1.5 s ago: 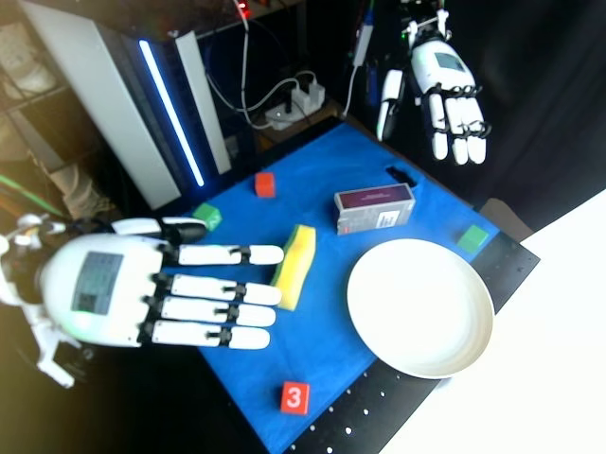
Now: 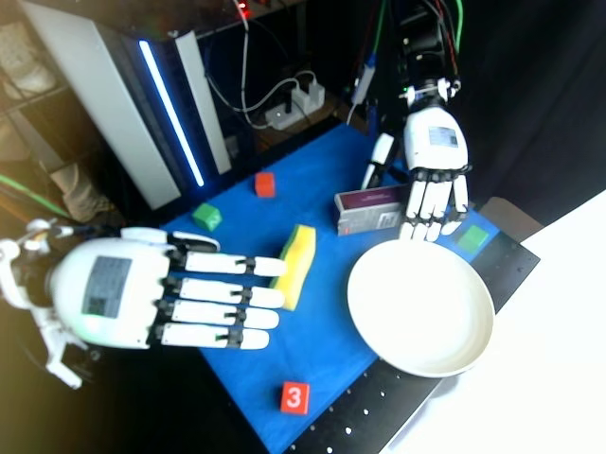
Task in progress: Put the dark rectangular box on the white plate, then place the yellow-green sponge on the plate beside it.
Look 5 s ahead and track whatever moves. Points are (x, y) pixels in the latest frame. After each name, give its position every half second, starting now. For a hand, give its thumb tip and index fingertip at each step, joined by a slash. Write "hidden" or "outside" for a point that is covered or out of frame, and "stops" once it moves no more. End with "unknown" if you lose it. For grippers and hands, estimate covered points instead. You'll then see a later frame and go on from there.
dark purple rectangular box: (374, 209) (381, 207) (410, 191) (438, 262) (419, 312) (425, 314) stops
yellow-green sponge: (294, 267) (294, 267) (294, 267) (294, 267) (294, 267) (294, 267) (294, 267) (305, 266) (334, 263) (363, 260) (401, 259)
left robot hand: (219, 247)/(286, 268) (221, 236)/(287, 272) (222, 236)/(287, 271) (226, 252)/(293, 274) (228, 244)/(294, 272) (233, 250)/(303, 269) (251, 248)/(324, 259) (281, 251)/(349, 253) (309, 251)/(368, 250) (336, 251)/(388, 248) (376, 249)/(433, 256)
right robot hand: (365, 192)/(404, 239) (377, 188)/(397, 219) (397, 169)/(431, 198) (421, 239)/(476, 263) (402, 237)/(502, 298) (388, 187)/(468, 221) (369, 151)/(441, 160) (361, 140)/(439, 136) (358, 141)/(435, 141) (354, 142)/(432, 146) (356, 142)/(435, 147)

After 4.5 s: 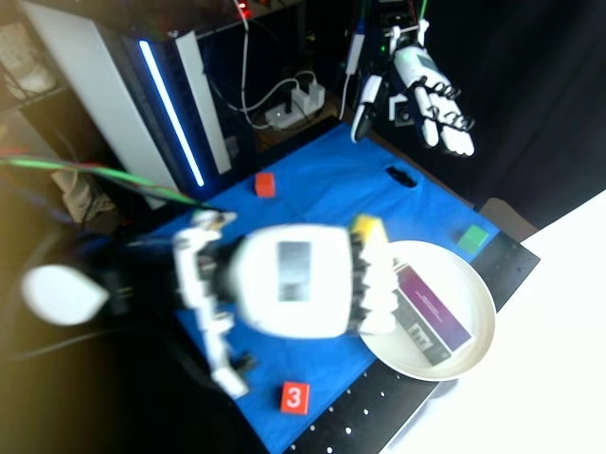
yellow-green sponge: (363, 260) (401, 259) (413, 252) (415, 246) (413, 242) stops
left robot hand: (336, 251)/(388, 248) (376, 249)/(433, 256) (393, 244)/(470, 256) (393, 239)/(490, 252) (387, 235)/(492, 249) (380, 238)/(486, 256) (345, 239)/(438, 261) (274, 228)/(329, 252) (203, 217)/(220, 243) (174, 201)/(174, 238) (173, 204)/(173, 243)
right robot hand: (354, 142)/(432, 146) (356, 142)/(435, 147) (355, 143)/(432, 151) (354, 142)/(431, 151) (354, 141)/(431, 150) (353, 141)/(432, 150) (353, 133)/(439, 143) (354, 116)/(454, 123) (354, 99)/(469, 103) (356, 85)/(469, 96) (360, 80)/(475, 92)

